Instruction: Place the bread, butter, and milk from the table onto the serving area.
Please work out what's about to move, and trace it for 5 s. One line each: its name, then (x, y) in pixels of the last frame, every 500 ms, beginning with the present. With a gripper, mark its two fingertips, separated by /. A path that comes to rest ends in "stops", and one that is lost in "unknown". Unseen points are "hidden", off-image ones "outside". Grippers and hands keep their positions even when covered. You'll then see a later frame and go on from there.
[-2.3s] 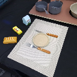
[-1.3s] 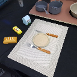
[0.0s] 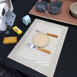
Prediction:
toy bread loaf: (10, 40) (10, 40) (10, 40) (10, 40) (10, 41) (10, 40) (13, 36) (20, 30) (29, 30) (34, 33) (37, 36)
gripper: (7, 30)/(11, 21) (7, 36)/(9, 27) (8, 41)/(9, 32) (9, 44)/(10, 35) (8, 44)/(10, 36) (8, 42)/(9, 37) (10, 38)/(11, 33) (18, 31)/(18, 26) (28, 30)/(27, 26) (34, 35)/(33, 30) (36, 38)/(36, 33)

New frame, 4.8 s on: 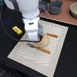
toy bread loaf: (37, 36) (38, 37) (42, 37) (43, 39) stops
gripper: (35, 38)/(35, 33) (37, 39)/(37, 34) (40, 39)/(42, 34) (41, 41)/(43, 35) (44, 40)/(46, 32) (38, 31)/(41, 22) (31, 26)/(34, 18) (25, 26)/(29, 18) (20, 27)/(25, 20) (16, 29)/(20, 22) (12, 30)/(19, 24)

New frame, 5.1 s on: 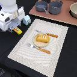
yellow butter box: (17, 30) (17, 30) (17, 30) (17, 31) (18, 29) (20, 28) (21, 32) (22, 37) (23, 41) (27, 45) (29, 50)
gripper: (12, 30)/(19, 24) (12, 31)/(20, 26) (13, 33)/(20, 27) (14, 32)/(19, 29) (16, 30)/(19, 28) (18, 28)/(22, 26) (19, 33)/(23, 31) (19, 37)/(24, 35) (20, 41)/(25, 39) (23, 45)/(28, 43) (25, 50)/(30, 47)

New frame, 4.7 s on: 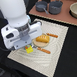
yellow butter box: (28, 47) (30, 53) (32, 56) (33, 57) stops
gripper: (25, 47)/(30, 44) (26, 53)/(31, 50) (29, 55)/(33, 53) (28, 55)/(40, 50) (26, 45)/(39, 40) (24, 36)/(36, 31) (23, 30)/(34, 24) (23, 24)/(33, 18) (24, 18)/(32, 13) (26, 17)/(31, 11) (25, 18)/(30, 12)

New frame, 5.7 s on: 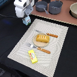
light blue milk carton: (27, 20) (27, 20) (27, 20) (27, 20) (28, 19) (33, 13) (39, 11) (43, 14) (46, 20) (46, 24) (47, 25)
gripper: (25, 19)/(30, 13) (25, 20)/(30, 15) (24, 21)/(30, 16) (24, 21)/(29, 18) (26, 19)/(30, 16) (31, 12)/(35, 9) (36, 10)/(40, 7) (41, 13)/(45, 10) (44, 20)/(49, 17) (44, 24)/(49, 20) (45, 25)/(49, 22)

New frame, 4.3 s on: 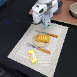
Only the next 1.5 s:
light blue milk carton: (47, 22) (46, 25) (48, 26) (48, 26)
gripper: (44, 23)/(49, 19) (44, 25)/(49, 22) (46, 24)/(54, 19) (48, 19)/(57, 14)

